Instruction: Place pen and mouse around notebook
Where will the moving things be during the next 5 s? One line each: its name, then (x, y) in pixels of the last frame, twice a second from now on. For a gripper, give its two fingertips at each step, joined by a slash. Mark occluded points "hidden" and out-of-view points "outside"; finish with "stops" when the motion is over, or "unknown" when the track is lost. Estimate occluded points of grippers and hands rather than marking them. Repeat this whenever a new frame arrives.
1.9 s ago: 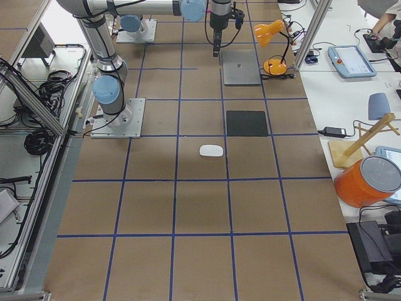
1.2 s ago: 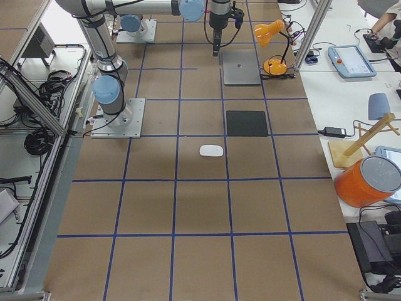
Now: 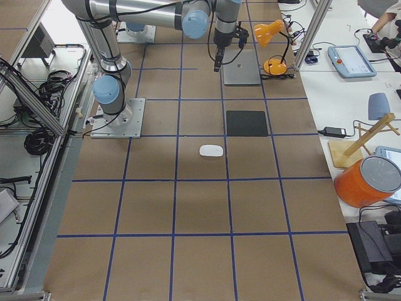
white computer mouse: (211, 150) (211, 150) (211, 150) (211, 150) (211, 150) (212, 150) (218, 146) (223, 143) (230, 137) (241, 125) (246, 120)
pink pen: hidden (206, 11) (206, 11) (206, 11) (206, 11) (206, 11) (206, 11) (206, 11) (209, 10) (215, 9) (218, 17)
robot's left gripper: outside outside outside outside/(210, 4) (209, 2)/(210, 8) (207, 5)/(208, 11) (207, 8)/(207, 14) (207, 11)/(207, 13) (206, 10)/(207, 11) (213, 7)/(214, 8) (220, 15)/(222, 16)
robot's right gripper: (219, 62)/(217, 75) (221, 100)/(220, 114) (215, 129)/(215, 143) (212, 139)/(213, 154) (212, 140)/(213, 156) (211, 142)/(212, 157) (212, 146)/(212, 157) (223, 141)/(224, 151) (240, 115)/(241, 125) (246, 116)/(247, 125) (246, 115)/(248, 127)

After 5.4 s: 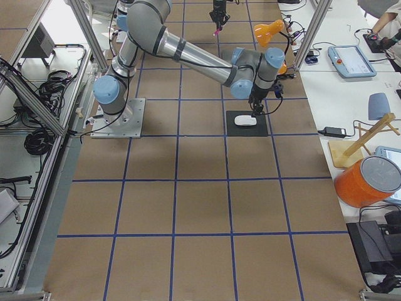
pink pen: (219, 29) (216, 40) (213, 51) (211, 60) (209, 63) (207, 66) stops
robot's left gripper: (219, 28)/(221, 28) (213, 43)/(215, 43) (212, 54)/(215, 54) (210, 60)/(213, 60) (208, 63)/(211, 63) (206, 67)/(208, 67) (203, 66)/(210, 67) (212, 53)/(223, 55) (218, 25)/(226, 32) (219, 2)/(223, 9) outside
robot's right gripper: (250, 105)/(253, 118) (244, 78)/(247, 91) (226, 50)/(228, 63) (216, 42)/(217, 54) (218, 46)/(219, 58) (219, 47)/(219, 59) (218, 47)/(219, 59) (218, 46)/(219, 59) (218, 45)/(219, 57) stops

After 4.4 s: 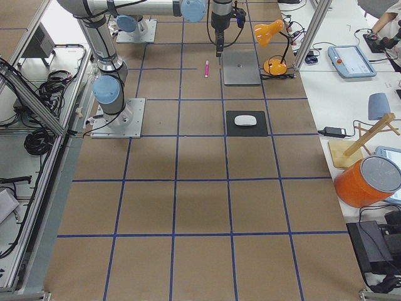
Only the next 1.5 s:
robot's left gripper: (220, 3)/(224, 11) outside outside outside

